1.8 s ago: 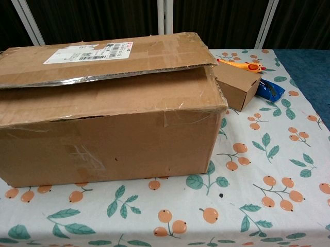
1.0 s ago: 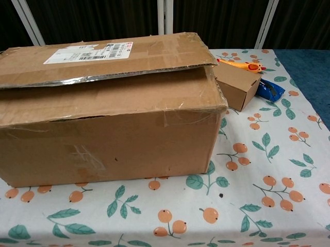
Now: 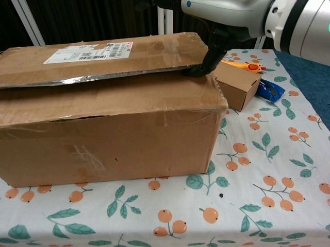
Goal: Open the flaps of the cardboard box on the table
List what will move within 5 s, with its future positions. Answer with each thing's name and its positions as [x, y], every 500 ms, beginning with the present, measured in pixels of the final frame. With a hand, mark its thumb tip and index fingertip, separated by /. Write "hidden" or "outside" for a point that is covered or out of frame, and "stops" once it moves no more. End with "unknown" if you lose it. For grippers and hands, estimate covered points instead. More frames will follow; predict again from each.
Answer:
large cardboard box: [107, 108] [107, 98] [107, 98] [107, 107] [107, 107] [107, 107] [108, 102] [108, 90] [112, 87] [110, 120] [109, 128]
left robot hand: outside outside outside outside [40, 17]/[56, 11] [61, 31]/[80, 26] [67, 52]/[89, 22] outside outside outside outside

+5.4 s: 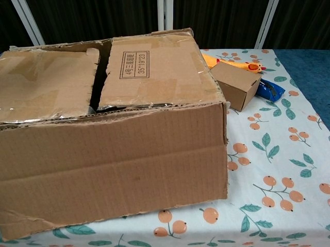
large cardboard box: [109, 128] [109, 128] [109, 128] [133, 125] [141, 122] [146, 120] [143, 125] stops
left robot hand: outside [71, 66]/[85, 0] [106, 74]/[126, 3] [145, 47]/[171, 0] [169, 4]/[191, 0] outside [268, 12]/[282, 0] [201, 18]/[218, 0] [148, 34]/[170, 27] [127, 46]/[152, 62] [130, 73]/[154, 79]

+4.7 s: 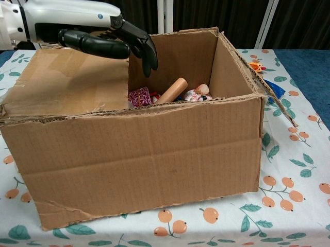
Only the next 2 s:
large cardboard box: [143, 125] [143, 125] [137, 123] [131, 122] [127, 120]
left robot hand: [129, 52]/[155, 69] [130, 87]/[154, 86] [111, 83]/[136, 78] outside outside

